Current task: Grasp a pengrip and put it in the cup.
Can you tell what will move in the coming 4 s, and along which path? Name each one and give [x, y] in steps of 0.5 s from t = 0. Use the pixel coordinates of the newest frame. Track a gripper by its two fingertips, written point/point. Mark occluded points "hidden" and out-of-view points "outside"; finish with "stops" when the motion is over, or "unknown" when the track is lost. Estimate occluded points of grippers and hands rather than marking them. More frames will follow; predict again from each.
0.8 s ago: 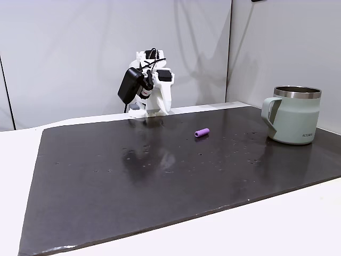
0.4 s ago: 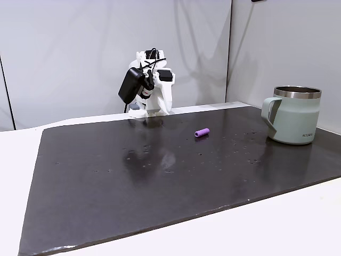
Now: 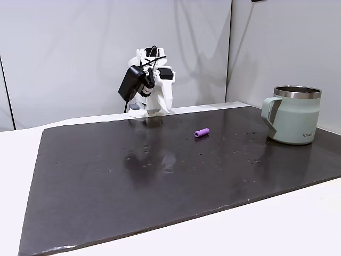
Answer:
purple pen grip: [202, 133] [202, 133] [202, 133] [202, 133] [202, 133] [200, 131] [214, 95] [245, 67] [273, 61]
white robot gripper: [168, 113]/[170, 110] [179, 102]/[182, 100] [189, 118]/[196, 117] [196, 128]/[206, 131] [199, 132]/[208, 136] [198, 131]/[203, 133] [211, 96]/[217, 96] [242, 66]/[249, 66] [269, 61]/[276, 59]

